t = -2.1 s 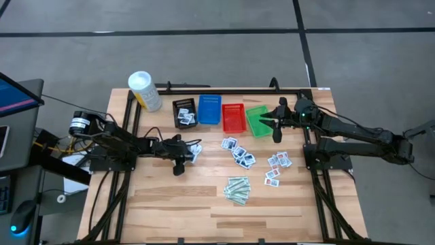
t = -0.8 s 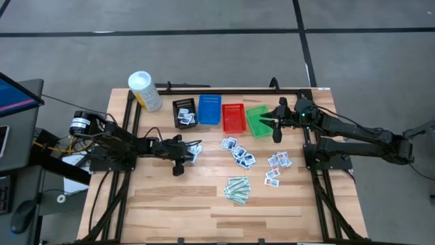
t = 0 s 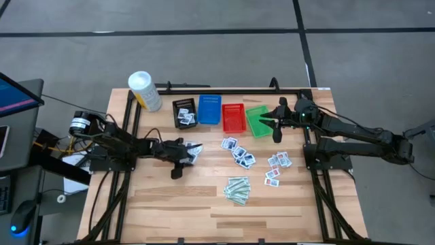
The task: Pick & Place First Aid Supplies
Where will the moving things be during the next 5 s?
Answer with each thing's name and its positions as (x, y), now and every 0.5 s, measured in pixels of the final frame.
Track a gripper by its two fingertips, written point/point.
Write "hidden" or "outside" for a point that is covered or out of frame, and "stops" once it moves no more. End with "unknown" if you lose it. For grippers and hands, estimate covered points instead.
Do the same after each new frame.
white packet with black print: (191, 159) (191, 161) (191, 162) (191, 162) (194, 143) (191, 126) (189, 117) stops
robot's left gripper: (193, 159)/(192, 166) (191, 163)/(190, 169) (189, 165)/(188, 169) (192, 166)/(192, 166) (197, 144)/(197, 144) (192, 116)/(192, 117) (188, 110)/(190, 113) (193, 117)/(196, 123) (199, 145)/(199, 151) (194, 150)/(194, 155) (192, 154)/(192, 159)
robot's right gripper: (259, 120)/(260, 116) (259, 120)/(260, 116) (259, 120)/(260, 116) (259, 120)/(260, 116) (259, 120)/(260, 116) (259, 120)/(260, 116) (259, 120)/(260, 116) (259, 120)/(260, 116) (258, 120)/(259, 116) (250, 123)/(251, 119) (250, 122)/(251, 119)

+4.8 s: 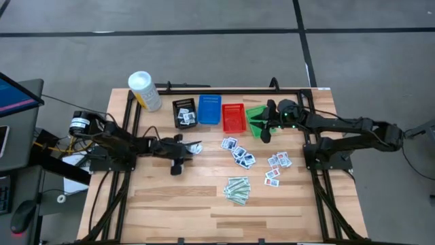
robot's left gripper: (193, 155)/(192, 159) (192, 154)/(192, 158) (190, 148)/(190, 152) (190, 150)/(190, 155) (190, 150)/(190, 154) (191, 152)/(191, 152) (196, 149)/(196, 150) (189, 143)/(191, 148) stops
robot's right gripper: (250, 123)/(251, 119) (249, 135)/(249, 131) (250, 141)/(249, 137) stops

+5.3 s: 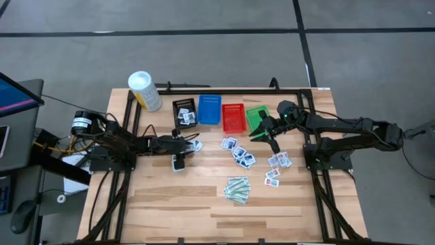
white packet with black print: (196, 146) (196, 146) (196, 146) (196, 146) (200, 144) (204, 143) (204, 143) (204, 145) (205, 146) (202, 151) (202, 152)
robot's left gripper: (193, 144)/(194, 151) (192, 139)/(193, 145) (193, 139)/(193, 144) (193, 138)/(193, 144) (193, 140)/(193, 146) (198, 140)/(199, 146) (198, 141)/(199, 147) (198, 144)/(199, 149) (199, 146)/(199, 149) stops

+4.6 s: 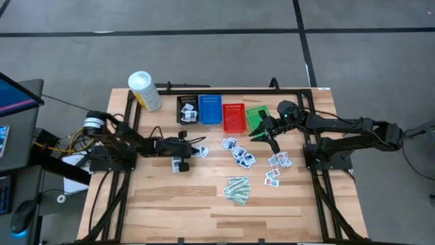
robot's left gripper: (199, 151)/(199, 151) (199, 148)/(199, 149) (191, 148)/(192, 154) (191, 148)/(192, 152) (191, 152)/(191, 152) (190, 156)/(190, 157) (192, 156)/(192, 158) (189, 157)/(189, 164) (188, 161)/(188, 168) (189, 160)/(188, 165) (190, 165)/(190, 165)

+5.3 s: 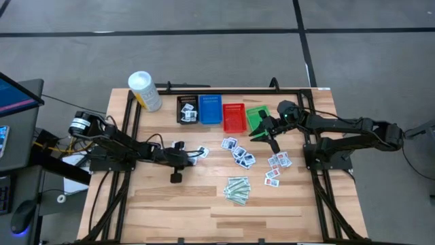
white packet with black print: (192, 159) (193, 159) (193, 159) (193, 160) (195, 160) (196, 160) (196, 154) (187, 126) (186, 115) (188, 114) (190, 113)
robot's left gripper: (191, 165)/(191, 165) (195, 160)/(195, 161) (195, 158)/(195, 164) (193, 159)/(193, 167) (193, 161)/(193, 167) (193, 165)/(193, 165) (196, 161)/(196, 161) (191, 127)/(191, 127) (190, 109)/(190, 109) stops

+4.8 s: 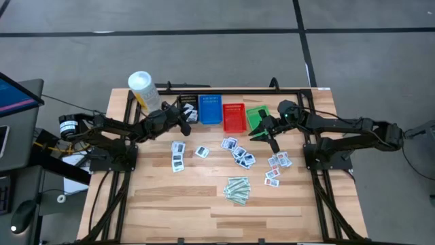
white packet with black print: (202, 152) (202, 152) (202, 152) (202, 152) (202, 152) (202, 152) (202, 152) (202, 153) (204, 152) (202, 137) (192, 114)
robot's left gripper: (189, 108)/(192, 112) (192, 112)/(195, 115) (202, 134)/(202, 140) (203, 145)/(203, 150) (205, 154)/(204, 159) (204, 154)/(203, 161) (201, 155)/(201, 161) (201, 159)/(201, 160) (203, 157)/(203, 157) (205, 144)/(205, 144) (192, 115)/(192, 115)

